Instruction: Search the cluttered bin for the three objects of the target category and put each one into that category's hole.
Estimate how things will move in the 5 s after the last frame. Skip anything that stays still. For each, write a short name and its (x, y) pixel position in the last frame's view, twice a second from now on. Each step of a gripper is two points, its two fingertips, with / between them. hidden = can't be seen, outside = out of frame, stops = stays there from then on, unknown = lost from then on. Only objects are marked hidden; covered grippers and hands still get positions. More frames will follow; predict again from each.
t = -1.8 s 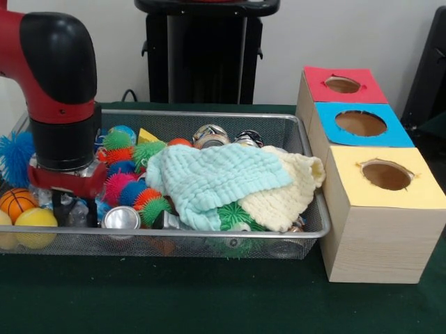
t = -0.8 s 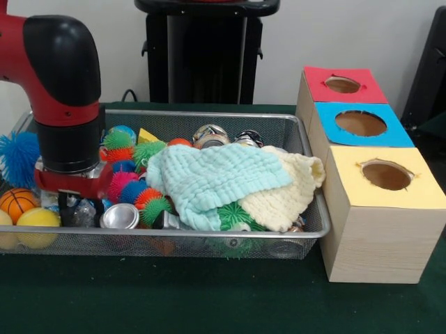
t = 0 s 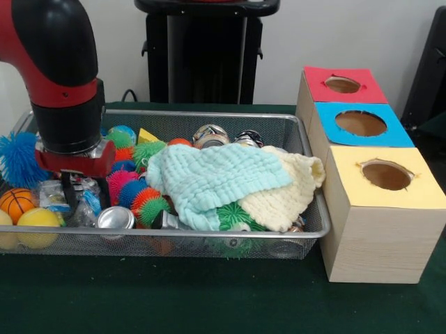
gripper: (96, 210)/(71, 207) (90, 201)/(63, 198) (92, 201)/(65, 199) (78, 204)/(52, 201) (72, 204)/(45, 202) (77, 204)/(50, 202) (85, 205)/(59, 203) (95, 207)/(69, 206) (114, 207)/(89, 206) (114, 207)/(89, 207) (107, 218)/(81, 217)

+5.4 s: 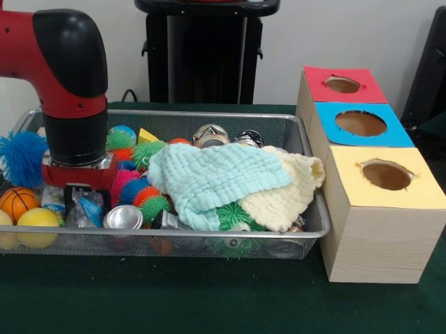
crushed clear plastic bottle with blue label: (86, 212) (79, 216) (80, 215) (85, 203) (111, 161) (153, 117) (190, 96) (217, 94) (239, 92) (256, 92) (270, 99)
gripper: (99, 225)/(73, 224) (89, 228)/(72, 227) (89, 228)/(72, 227) (91, 221)/(74, 220) (114, 173)/(95, 172) (165, 121)/(145, 120) (203, 103)/(184, 102) (224, 101)/(207, 101) (248, 100)/(230, 99) (264, 96)/(247, 95) (275, 107)/(259, 105)

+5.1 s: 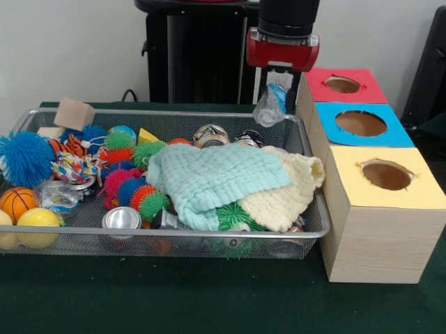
crushed clear plastic bottle with blue label: (272, 100) (298, 105) (300, 101) (307, 98) (320, 92) (330, 87) (336, 87) (341, 87) (349, 84) (360, 85) (370, 101)
gripper: (279, 109)/(263, 108) (305, 113)/(289, 111) (306, 109)/(291, 107) (310, 107)/(295, 104) (328, 99)/(312, 97) (335, 91)/(319, 88) (341, 95)/(325, 92) (345, 95)/(330, 93) (351, 87)/(336, 85) (364, 91)/(348, 88) (376, 110)/(359, 106)

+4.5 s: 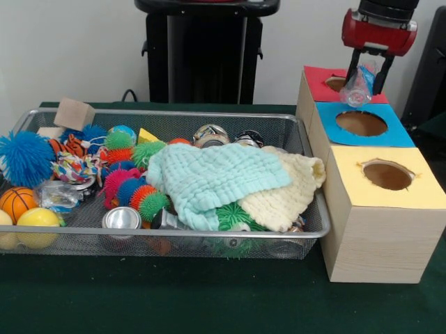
crushed clear plastic bottle with blue label: (360, 85) (370, 101) (373, 106) (370, 107) (363, 113) (363, 112) (366, 114) stops
gripper: (364, 91)/(348, 88) (376, 110)/(359, 106) (379, 113)/(363, 110) (378, 113)/(361, 110) (373, 116)/(348, 110) (363, 116)/(337, 111) (367, 109)/(340, 104) (372, 97)/(344, 92) (366, 97)/(338, 92) (362, 102)/(340, 98) (351, 102)/(351, 102)

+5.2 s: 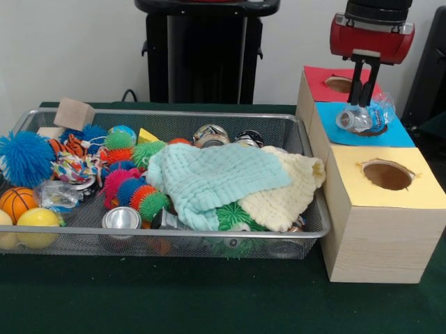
gripper: (353, 103)/(353, 103) (352, 122)/(352, 122) (341, 145)/(341, 145) (341, 144)/(341, 144) (344, 136)/(344, 136) (356, 115)/(356, 115) (360, 110)/(360, 110) (355, 109)/(355, 109) (337, 106)/(337, 106) (313, 115)/(313, 115) (304, 116)/(304, 116)

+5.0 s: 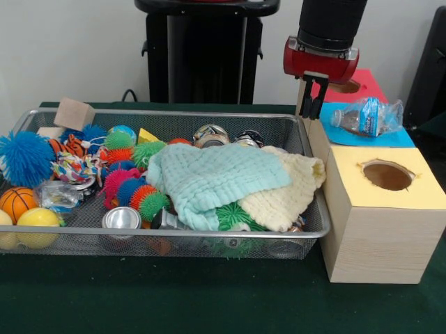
gripper: (304, 116)/(304, 116) (311, 111)/(311, 111) (323, 107)/(323, 107) (327, 103)/(327, 103) (337, 103)/(337, 103) (357, 100)/(357, 100) (366, 98)/(366, 98) (345, 103)/(345, 103) (289, 120)/(289, 120) (233, 133)/(233, 133) (203, 149)/(203, 149)

